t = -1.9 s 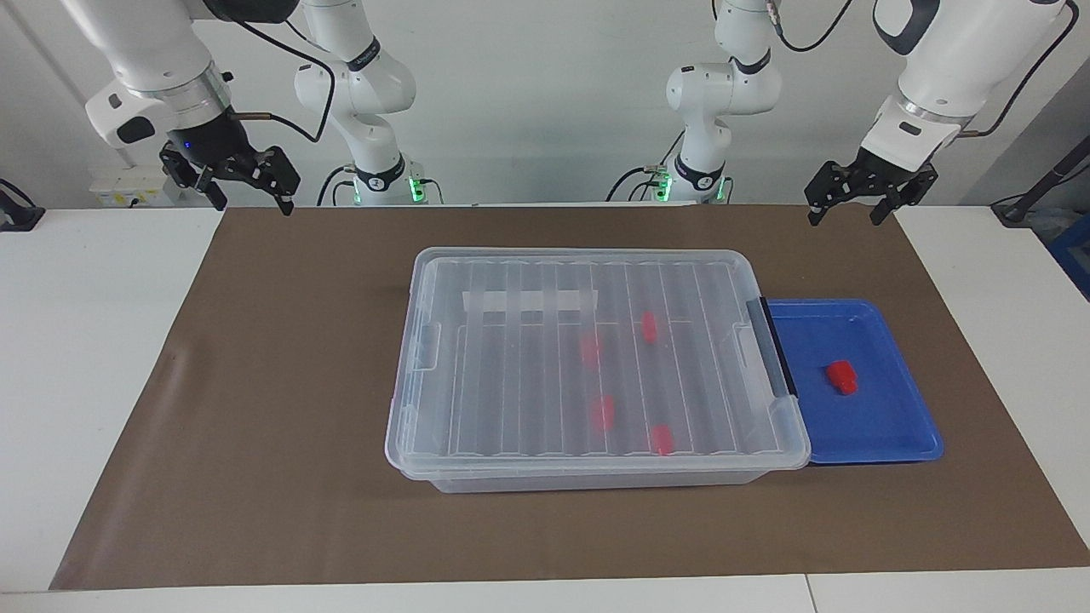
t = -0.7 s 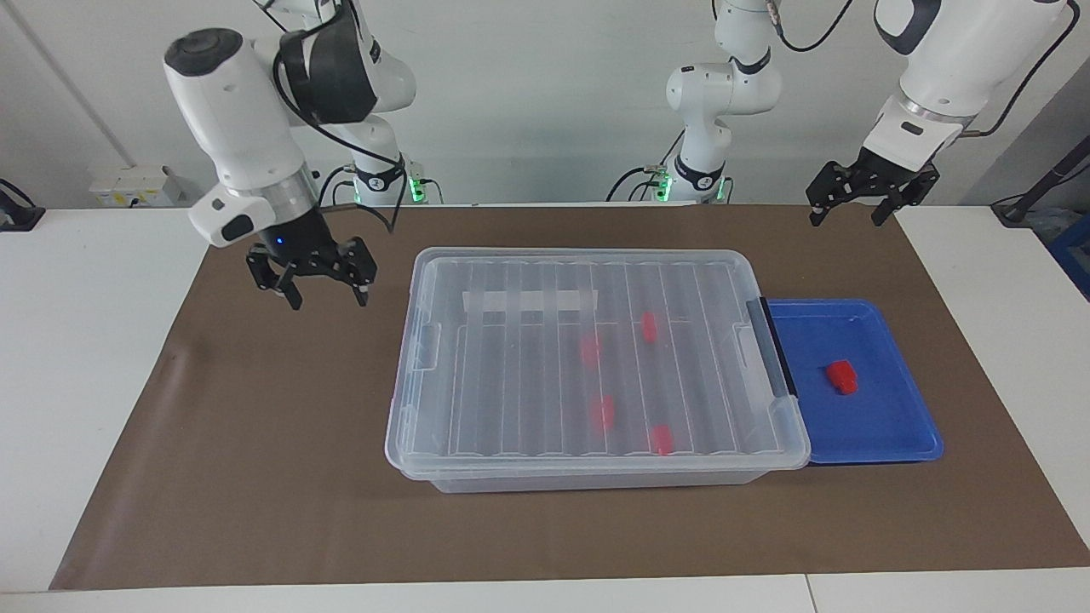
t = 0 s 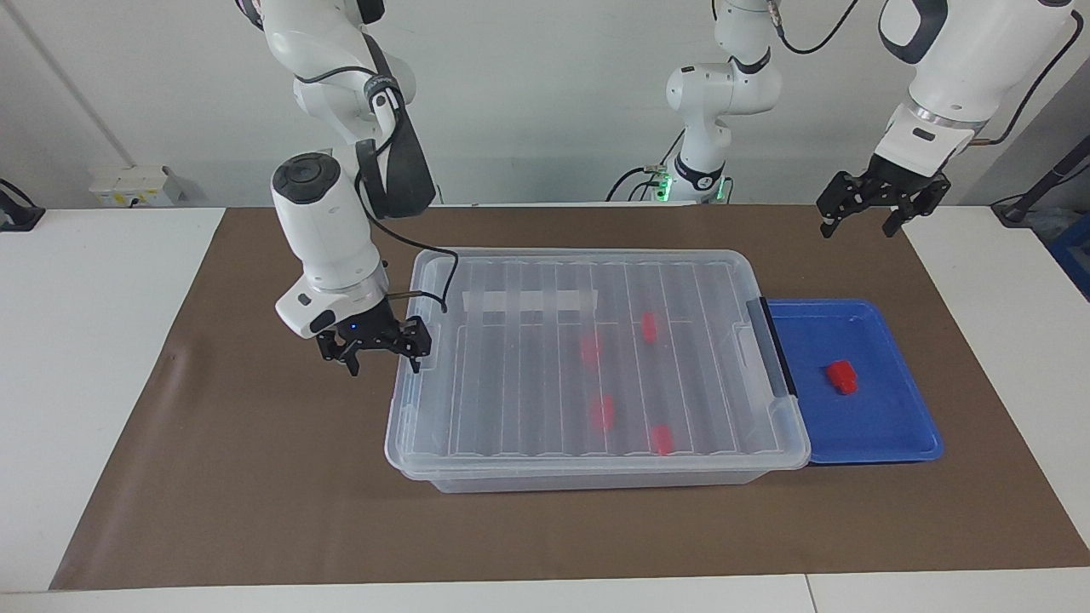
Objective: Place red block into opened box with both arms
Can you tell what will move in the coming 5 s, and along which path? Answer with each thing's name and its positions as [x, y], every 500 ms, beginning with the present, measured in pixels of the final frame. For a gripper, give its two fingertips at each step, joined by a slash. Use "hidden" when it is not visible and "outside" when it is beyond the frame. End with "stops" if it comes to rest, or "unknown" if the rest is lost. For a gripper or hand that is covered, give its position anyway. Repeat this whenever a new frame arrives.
clear plastic box lid: [591, 359] [563, 359] [525, 359] [496, 359] [476, 359] [457, 359] [446, 359] stops
red block: [841, 376] [841, 376] [841, 376] [841, 376] [841, 376] [843, 377] [847, 376] [857, 368] [849, 333] [813, 314] [760, 321]
robot's left gripper: [830, 232]/[888, 230] [845, 251]/[902, 250] [855, 291]/[908, 288] [856, 333]/[906, 329] [835, 372]/[879, 366] [827, 383]/[866, 374] [837, 385]/[852, 381] [848, 375]/[863, 371] [841, 339]/[857, 334] [806, 320]/[821, 313] [744, 325]/[756, 316]
robot's right gripper: [359, 371]/[416, 369] [325, 373]/[383, 371] [281, 373]/[341, 370] [252, 367]/[312, 366] [235, 365]/[295, 364] [219, 360]/[280, 360] [208, 358]/[269, 358] [210, 357]/[271, 358] [234, 312]/[292, 320] [214, 216]/[274, 226] [228, 202]/[286, 211]

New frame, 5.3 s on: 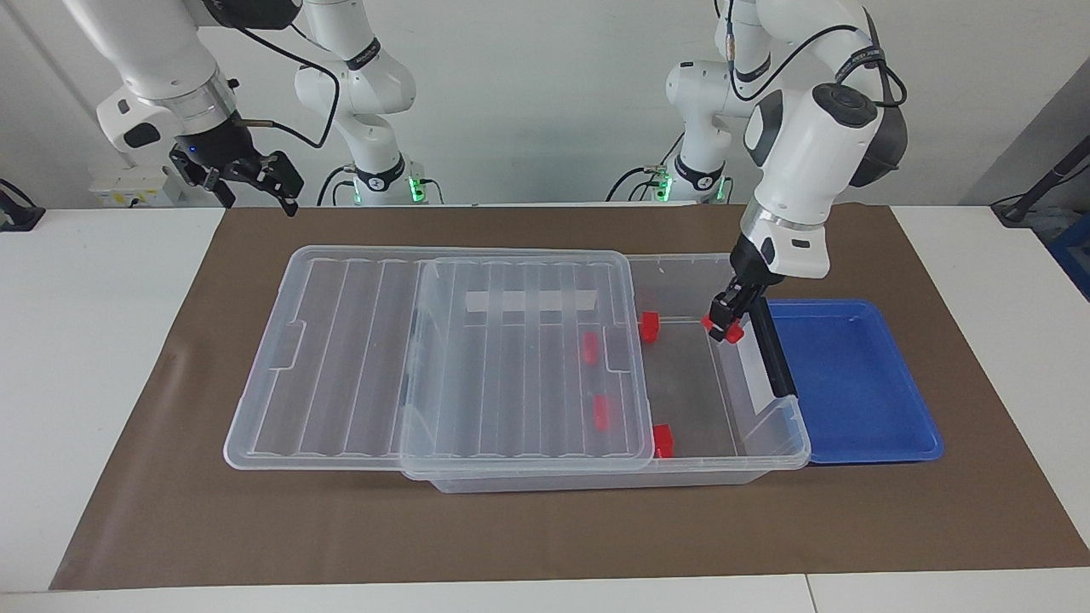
red block: [724, 327] [712, 351] [700, 366] [690, 383] [685, 388] stops
robot's left gripper: [718, 337]/[729, 327] [707, 359]/[717, 350] [691, 375]/[704, 367] [680, 389]/[695, 384] [676, 394]/[691, 390] [673, 395]/[689, 392] [668, 396]/[693, 390] [658, 393]/[700, 383] [663, 378]/[705, 364] [662, 344]/[707, 329] [681, 308]/[728, 294]

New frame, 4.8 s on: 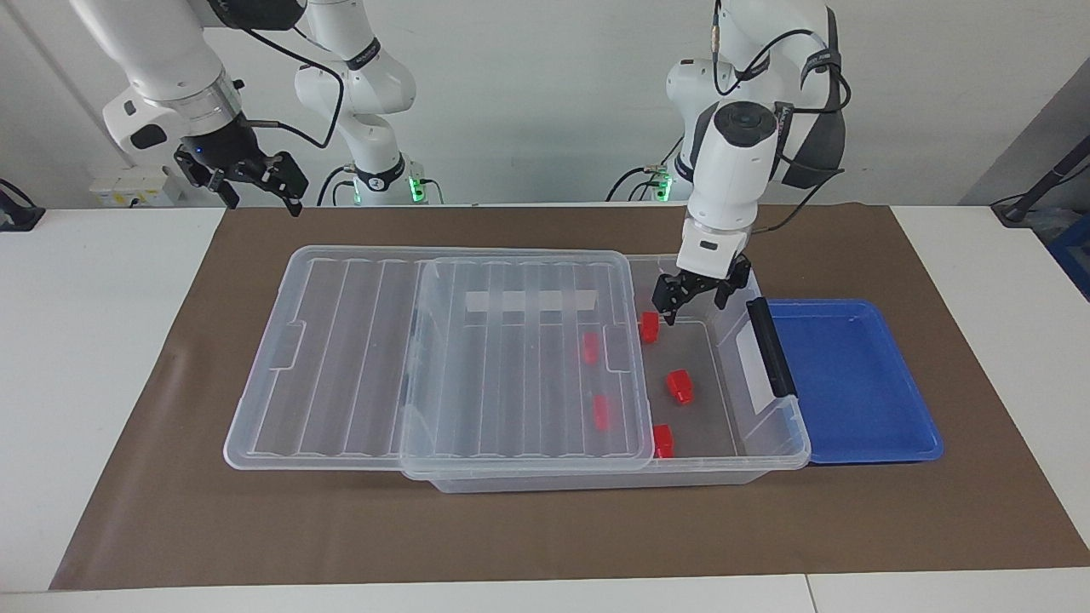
clear plastic box lid: [443, 359] [443, 359] [443, 359] [443, 359] [443, 359] [443, 359] [444, 359] [461, 359] [512, 359] [545, 359] [584, 359]
robot's left gripper: [673, 320]/[719, 305] [729, 279]/[779, 267] [794, 257]/[845, 244] [857, 235]/[908, 227] [851, 236]/[905, 231] [844, 260]/[896, 256] [849, 272]/[902, 269] [846, 253]/[900, 251] [835, 249]/[889, 249] stops
robot's right gripper: [237, 204]/[295, 212] [237, 204]/[296, 212] [237, 205]/[295, 212] [237, 206]/[295, 213] [234, 254]/[250, 253] [201, 331]/[202, 331] [230, 366]/[231, 365] [269, 373]/[269, 372] [326, 371]/[326, 371] [367, 366]/[368, 365] [389, 362]/[390, 362]

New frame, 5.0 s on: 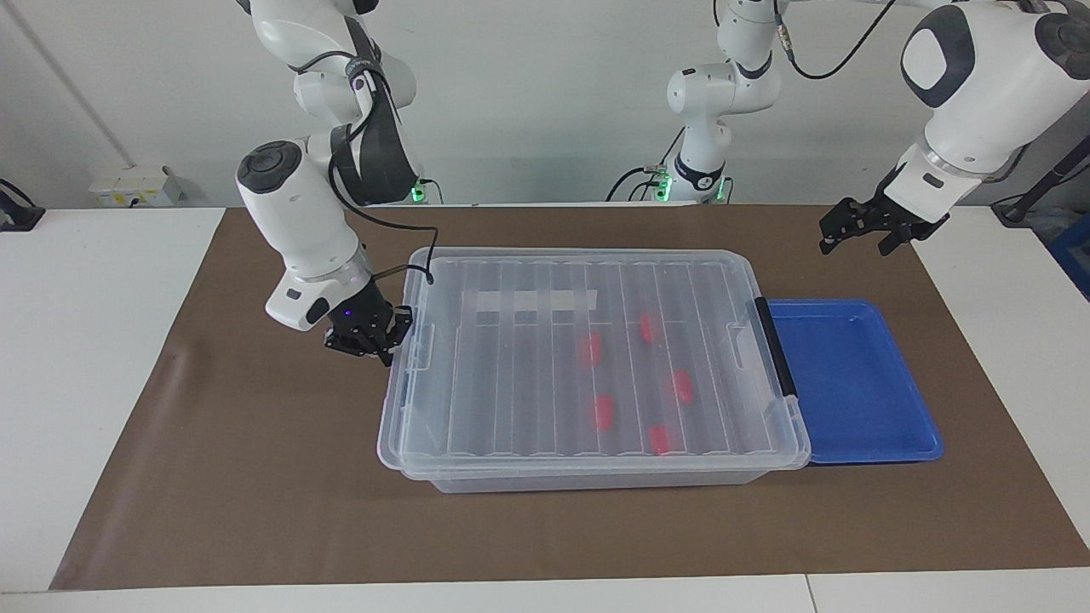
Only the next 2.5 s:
robot's left gripper: [827, 249]/[882, 249] [826, 248]/[881, 249] [826, 248]/[882, 248] [839, 257]/[897, 258] [845, 252]/[904, 252] [843, 248]/[902, 248]
robot's right gripper: [389, 362]/[390, 362] [328, 357]/[350, 352] [226, 267]/[289, 270] [220, 205]/[280, 212] [231, 205]/[290, 211] [234, 206]/[295, 212]

